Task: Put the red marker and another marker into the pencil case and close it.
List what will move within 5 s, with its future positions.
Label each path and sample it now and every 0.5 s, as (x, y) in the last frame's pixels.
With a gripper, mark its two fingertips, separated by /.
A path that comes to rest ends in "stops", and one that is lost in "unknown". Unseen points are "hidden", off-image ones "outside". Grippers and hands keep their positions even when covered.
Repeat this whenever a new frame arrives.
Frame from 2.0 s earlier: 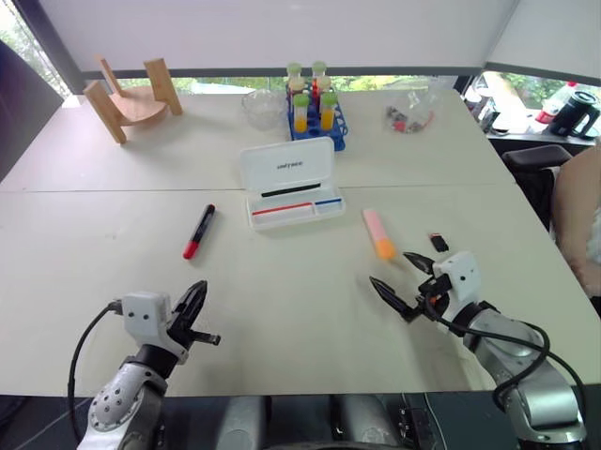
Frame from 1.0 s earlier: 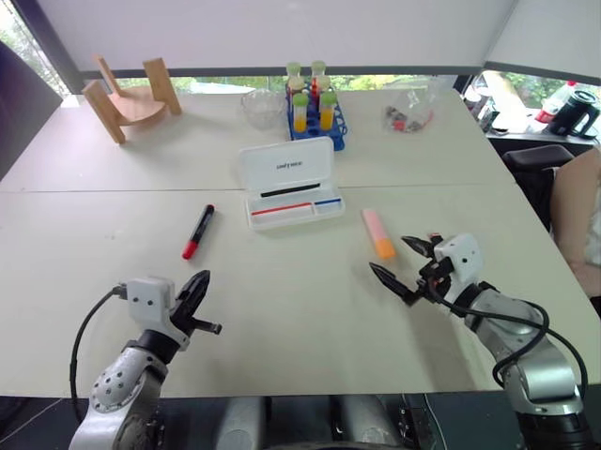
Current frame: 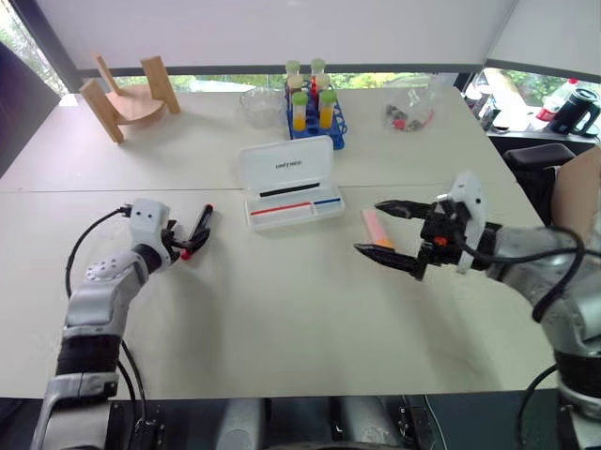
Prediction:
translucent white pencil case: (291, 184) (291, 184) (291, 184) (291, 191) (288, 229) (286, 235) (290, 239) stops
red and black marker: (198, 232) (195, 231) (191, 230) (187, 230) (180, 233) (183, 231) (179, 232) (187, 228) (186, 228) (279, 224) (289, 254)
left gripper: (177, 221)/(210, 229) (212, 217)/(238, 233) (248, 213)/(266, 237) (271, 225)/(279, 247) (260, 269)/(262, 276) (263, 267)/(263, 285) (217, 235)/(225, 272) (188, 222)/(213, 234) (189, 221)/(194, 224) (281, 217)/(285, 231) (300, 233)/(286, 258)
right gripper: (353, 246)/(374, 205) (353, 252)/(372, 209) (354, 258)/(369, 213) (355, 261)/(369, 215) (357, 257)/(374, 212) (353, 256)/(368, 209) (351, 250)/(365, 204) (353, 246)/(368, 201) (355, 247)/(371, 201) (363, 242)/(382, 197) (369, 246)/(393, 202)

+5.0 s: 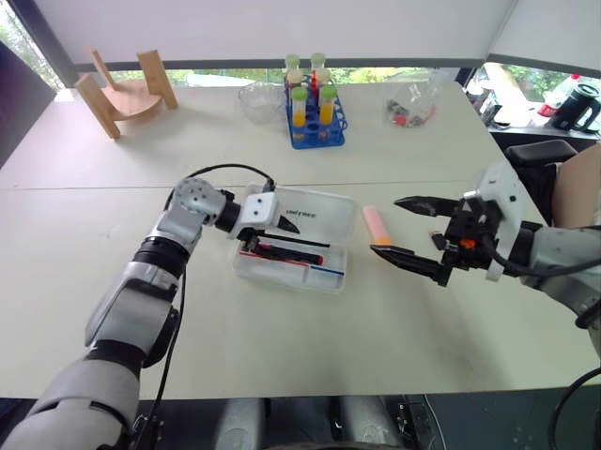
orange highlighter: (378, 233) (378, 232) (377, 231) (366, 233) (292, 240) (282, 252) (272, 264) stops
small black USB drive: (438, 240) hidden hidden hidden hidden hidden (432, 237) (438, 239) (435, 238) (410, 244) (366, 258)
left gripper: (300, 233)/(286, 258) (255, 223)/(255, 253) (210, 214)/(224, 248) (190, 212)/(209, 248) (189, 220)/(205, 259) (188, 227)/(205, 268) (188, 233)/(205, 277) (196, 232)/(209, 279) (225, 230)/(234, 283) stops
right gripper: (369, 246)/(393, 202) (369, 241)/(390, 212) (369, 237)/(386, 221) (361, 239)/(373, 226) (294, 253)/(301, 233) (279, 266)/(286, 238) (265, 279)/(270, 244) (380, 197)/(413, 172) (412, 228)/(444, 214) (395, 247)/(412, 234) (351, 267)/(362, 248)

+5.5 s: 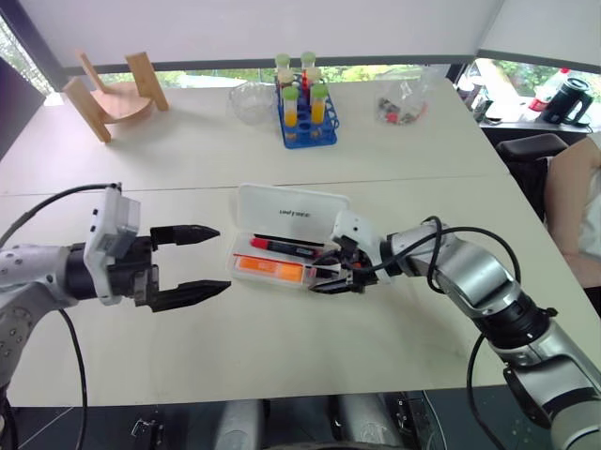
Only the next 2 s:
translucent white pencil case: (289, 237) (290, 237) (291, 238) (298, 236) (289, 257)
left gripper: (221, 233)/(232, 283) (209, 226)/(223, 266) (183, 206)/(194, 219) (224, 178)/(228, 181) (247, 215)/(250, 218)
right gripper: (308, 288)/(313, 262) (316, 285)/(322, 245) (351, 243)/(368, 207) (361, 235)/(382, 201) (364, 238)/(388, 203)

